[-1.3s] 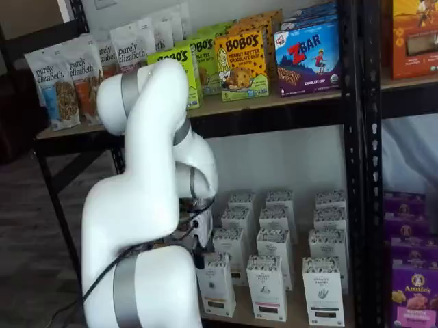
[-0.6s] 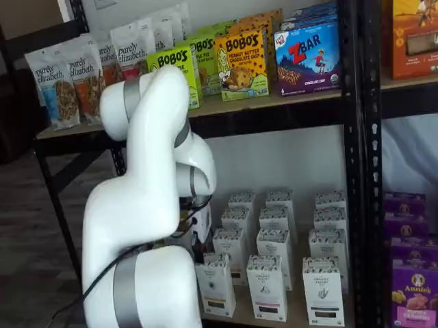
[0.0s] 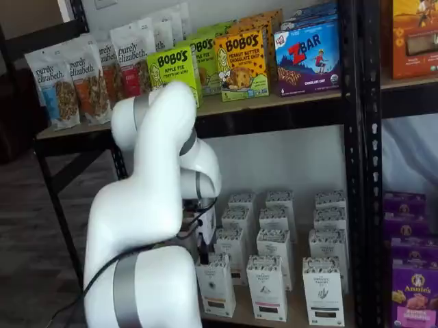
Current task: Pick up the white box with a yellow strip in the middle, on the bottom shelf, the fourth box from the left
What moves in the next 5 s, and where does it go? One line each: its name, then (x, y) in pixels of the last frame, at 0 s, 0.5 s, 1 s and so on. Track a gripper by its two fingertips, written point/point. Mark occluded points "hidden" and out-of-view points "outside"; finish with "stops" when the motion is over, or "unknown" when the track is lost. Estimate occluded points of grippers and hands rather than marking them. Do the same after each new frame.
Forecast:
white box with yellow strip: (216, 285) (216, 285) (216, 285) (216, 285) (216, 285) (216, 285) (216, 285) (216, 285) (215, 286) (213, 288) (209, 290)
gripper: (205, 257)/(212, 238) (208, 262)/(214, 243) (211, 263)/(218, 245) (213, 266)/(219, 248) (214, 269)/(220, 251) (214, 269)/(219, 255) (214, 270)/(219, 255) (214, 269)/(217, 258) (213, 269)/(217, 258) (209, 272)/(213, 261) (205, 272)/(209, 260)

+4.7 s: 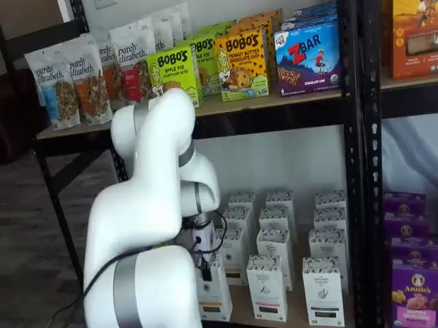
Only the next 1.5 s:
gripper: (208, 271)/(212, 260) (204, 273)/(208, 262) (200, 274)/(204, 263) (197, 270)/(202, 258)

